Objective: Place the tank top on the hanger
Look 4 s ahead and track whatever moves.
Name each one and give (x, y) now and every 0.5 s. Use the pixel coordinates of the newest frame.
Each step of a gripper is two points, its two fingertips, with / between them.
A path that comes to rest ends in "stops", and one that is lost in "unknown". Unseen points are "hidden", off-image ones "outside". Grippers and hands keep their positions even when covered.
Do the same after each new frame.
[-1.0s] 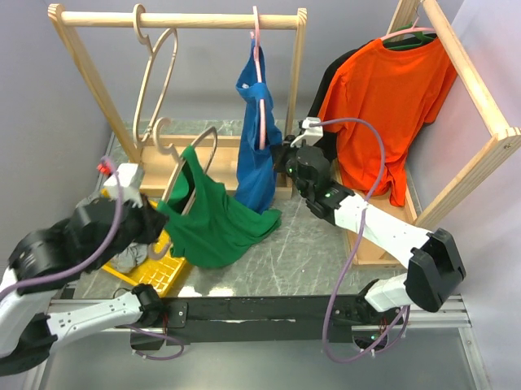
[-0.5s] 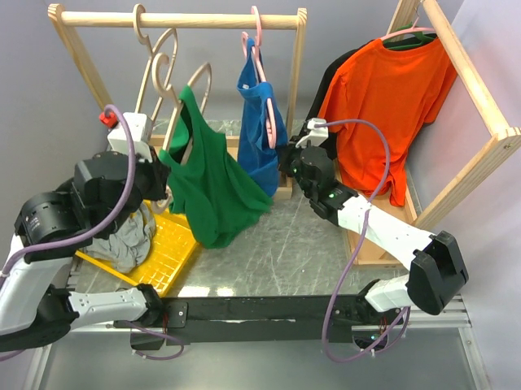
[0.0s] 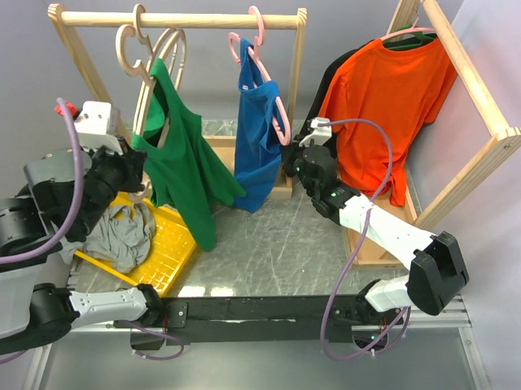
green tank top: (181, 161) (192, 153) (199, 150) (202, 141) (204, 141) (205, 146) stops
beige hanger: (155, 104) (180, 98) (189, 91) (190, 73) (190, 72) (190, 74) stops
robot's left gripper: (144, 151)/(146, 152) (165, 143)/(167, 143) (178, 127)/(179, 127) (178, 104)/(179, 104) (184, 107)/(185, 107) (172, 100)/(193, 101) (157, 105)/(190, 108) (203, 166)/(231, 176) (218, 213)/(246, 218)
robot's right gripper: (283, 146)/(283, 146) (284, 147)/(284, 147) (284, 149)/(284, 149) (283, 149)/(283, 149) (282, 150)/(282, 150) (279, 153)/(284, 153) (276, 152)/(294, 151) (291, 174)/(312, 171) (299, 189)/(322, 191)

